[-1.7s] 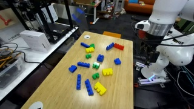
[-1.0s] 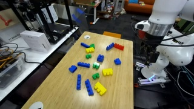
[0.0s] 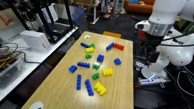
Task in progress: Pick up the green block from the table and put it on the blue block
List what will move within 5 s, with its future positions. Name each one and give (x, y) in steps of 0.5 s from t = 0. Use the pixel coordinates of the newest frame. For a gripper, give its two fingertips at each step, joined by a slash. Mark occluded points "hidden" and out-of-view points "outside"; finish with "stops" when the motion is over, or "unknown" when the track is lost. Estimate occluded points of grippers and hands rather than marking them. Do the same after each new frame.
gripper: (140, 54)/(146, 64) (140, 54)/(146, 64) (134, 51)/(138, 60) (119, 43)/(122, 51) (108, 39)/(112, 45) (107, 39)/(111, 45) (102, 39)/(107, 45) (97, 41)/(104, 45) (93, 47)/(101, 50) (92, 53)/(101, 56) (92, 53)/(101, 56)

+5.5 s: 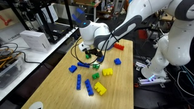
green square block: (96, 65) (96, 65) (96, 65) (96, 65) (96, 65) (96, 65) (96, 66) (94, 66) (95, 58) (103, 47) (106, 46)
gripper: (90, 57)/(99, 59) (89, 60)/(98, 62) (90, 62)/(98, 65) (91, 64)/(99, 66) (92, 64)/(100, 66) (93, 64)/(101, 67) (94, 65)/(99, 67) (90, 65)/(97, 68) (91, 56)/(99, 58) (99, 46)/(107, 47) (103, 46)/(110, 47)

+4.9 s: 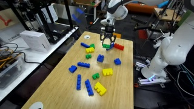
green square block: (106, 46) (104, 49) (103, 50) (103, 50) (103, 50) (103, 50) (103, 50) (103, 50) (104, 50) (104, 50) (103, 48)
gripper: (103, 46)/(110, 47) (101, 49)/(108, 49) (100, 50)/(107, 50) (100, 49)/(107, 50) (100, 49)/(107, 50) (100, 49)/(107, 50) (100, 49)/(107, 50) (100, 49)/(107, 50) (100, 49)/(107, 50) (101, 50)/(108, 50) (101, 48)/(107, 49)

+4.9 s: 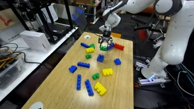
green square block: (103, 48) (102, 48) (101, 50) (100, 51) (100, 53) (100, 55) (100, 56) (100, 56) (101, 57) stops
gripper: (101, 48)/(107, 49) (99, 48)/(105, 49) (98, 50)/(103, 52) (97, 51)/(102, 53) (97, 52)/(103, 54) (97, 54)/(103, 56) (97, 56)/(103, 57) (98, 56)/(104, 57) (98, 56)/(104, 57) (98, 57)/(104, 59) (98, 58)/(104, 59)

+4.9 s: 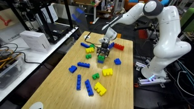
gripper: (98, 57)/(104, 59) (98, 58)/(105, 60) (98, 56)/(106, 58) (99, 51)/(108, 52) (100, 52)/(110, 51) (108, 55)/(116, 51) (111, 54)/(118, 49) (111, 54)/(118, 49) (105, 50)/(110, 46) (99, 49)/(100, 48) (99, 51)/(99, 51)

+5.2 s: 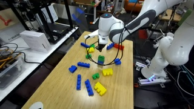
gripper: (100, 51)/(100, 51) (101, 53)/(101, 53) (102, 54)/(103, 54) (103, 56)/(103, 56) (103, 56)/(103, 56) (102, 52)/(102, 52) (105, 49)/(107, 47) (108, 53)/(112, 47) (112, 51)/(115, 44) (112, 48)/(116, 41) (111, 46)/(116, 40)

